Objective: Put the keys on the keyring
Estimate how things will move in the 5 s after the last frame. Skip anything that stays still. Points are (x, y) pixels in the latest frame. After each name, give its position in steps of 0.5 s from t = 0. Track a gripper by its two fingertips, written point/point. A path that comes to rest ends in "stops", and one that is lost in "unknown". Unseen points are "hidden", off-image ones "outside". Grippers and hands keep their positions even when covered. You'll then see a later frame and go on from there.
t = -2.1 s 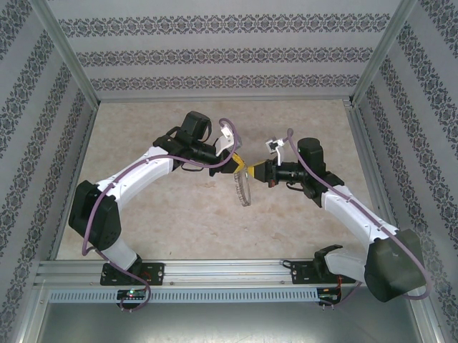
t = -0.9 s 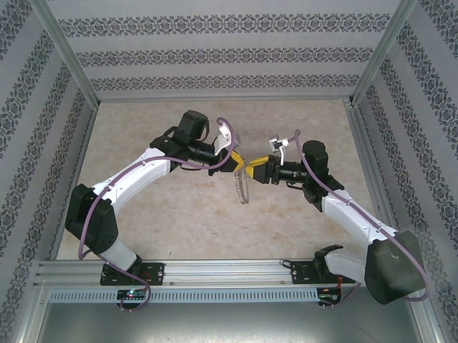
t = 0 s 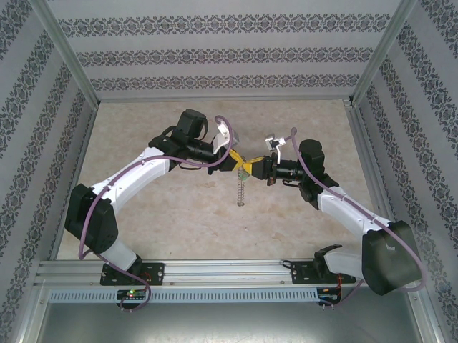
metal keyring plate with small rings: (241, 182) (243, 177) (240, 179) (237, 180) (236, 181) (236, 183) (236, 185) (237, 183) (239, 181) (240, 177) (234, 173)
robot's left gripper: (242, 164)/(242, 164) (236, 152)/(238, 157) (232, 151)/(235, 158) (235, 155)/(237, 163) (237, 154)/(237, 161) (239, 160)/(238, 166) (242, 164)/(242, 167) (242, 165)/(242, 165) (243, 162)/(243, 162) stops
robot's right gripper: (244, 166)/(244, 166) (246, 164)/(246, 163) (248, 158)/(248, 158) (246, 159)/(246, 158) (245, 163)/(245, 163) (245, 163)/(245, 163) (244, 164)/(244, 164) (245, 163)/(249, 156) (253, 174)/(258, 167) (245, 173)/(248, 166) (240, 173)/(241, 173)

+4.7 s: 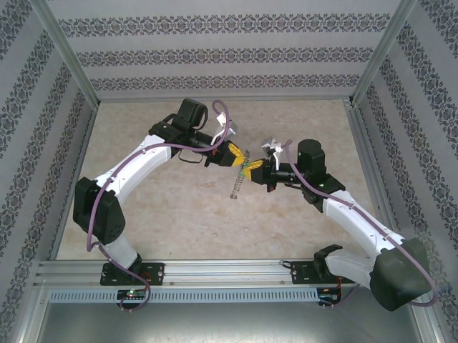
metal keyring plate with small rings: (240, 176) (230, 171) (240, 175) (243, 175) (242, 174) (242, 172) stops
robot's right gripper: (244, 170)/(244, 170) (235, 173)/(235, 173) (248, 175)/(252, 167) (256, 165)/(259, 161) (250, 169)/(254, 163) (246, 171)/(250, 165) (243, 169)/(248, 161) (242, 167)/(245, 160) (242, 165)/(243, 164) (243, 166)/(245, 163) (252, 158)/(254, 155)

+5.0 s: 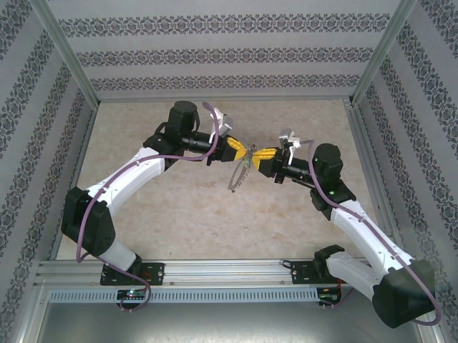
metal keyring plate with small rings: (242, 169) (241, 175) (244, 173) (244, 172) (243, 171) (242, 170) (241, 171) (239, 174) stops
key with green tag: (248, 161) (246, 164) (244, 164) (245, 164) (245, 163) (245, 162) (244, 162) (242, 165) (240, 167) stops
robot's left gripper: (245, 153)/(245, 153) (245, 153)/(245, 153) (245, 153)/(245, 153) (245, 153)/(245, 153) (245, 153)/(245, 153) (236, 148)/(235, 154) (235, 154)/(234, 160) (237, 155)/(236, 160) stops
robot's right gripper: (252, 159)/(254, 155) (249, 154)/(251, 152) (248, 153)/(249, 152) (245, 154)/(247, 151) (246, 153)/(246, 153) (246, 151)/(246, 151) (244, 154)/(244, 153) (241, 158)/(241, 158) stops

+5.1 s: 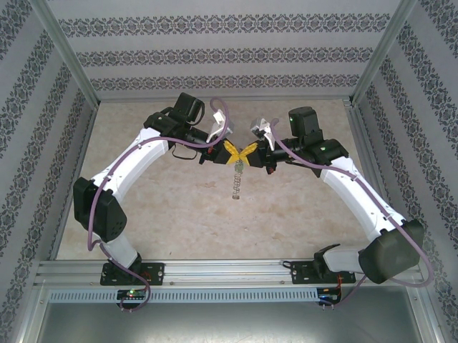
key with green tag: (239, 167) (241, 170) (244, 168) (244, 167) (244, 167) (241, 167) (240, 166) (248, 163) (254, 160) stops
robot's right gripper: (241, 157)/(241, 156) (247, 154)/(249, 147) (252, 173)/(256, 166) (246, 174)/(251, 165) (241, 172)/(243, 165) (239, 172)/(239, 171) (239, 171)/(239, 170) (246, 169)/(246, 168) (252, 164)/(252, 163) stops

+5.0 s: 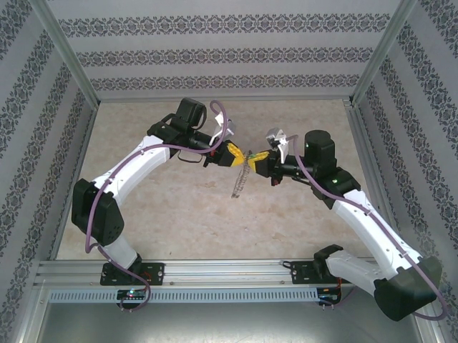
metal keyring plate with small rings: (242, 175) (235, 178) (242, 170) (240, 158) (236, 148) (232, 143) (228, 141) (224, 147) (220, 153) (218, 155) (217, 156)
key with green tag: (250, 159) (255, 159) (252, 148) (246, 138) (238, 132) (229, 133) (219, 137) (211, 153) (202, 170) (197, 175) (196, 173)
robot's left gripper: (243, 161)/(243, 161) (244, 161)/(244, 161) (244, 155)/(244, 160) (216, 136)/(224, 150) (188, 131)/(206, 143) (183, 135)/(202, 144) (176, 134)/(199, 139) (172, 131)/(194, 130) (170, 130)/(190, 123) (171, 129)/(190, 120) (169, 126)/(188, 117)
robot's right gripper: (249, 162)/(250, 161) (253, 164)/(253, 164) (250, 155)/(251, 154) (246, 141)/(247, 140) (237, 129)/(237, 129) (240, 121)/(241, 120) (219, 141)/(220, 140) (208, 155)/(209, 155) (200, 171)/(200, 171) (189, 173)/(197, 174) (182, 174)/(192, 175)

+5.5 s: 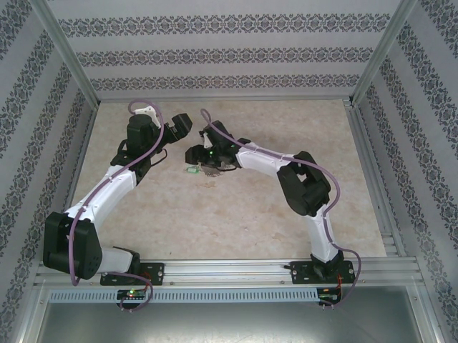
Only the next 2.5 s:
robot's left gripper: (168, 126)/(188, 118) (168, 126)/(188, 119) (155, 134)/(179, 130) (138, 153)/(165, 154) (138, 164)/(163, 166) (137, 161)/(161, 162)
robot's right gripper: (188, 160)/(199, 162) (205, 164)/(217, 166) (252, 145)/(273, 148) (308, 145)/(333, 153) (309, 159)/(334, 165) (298, 154)/(322, 155)

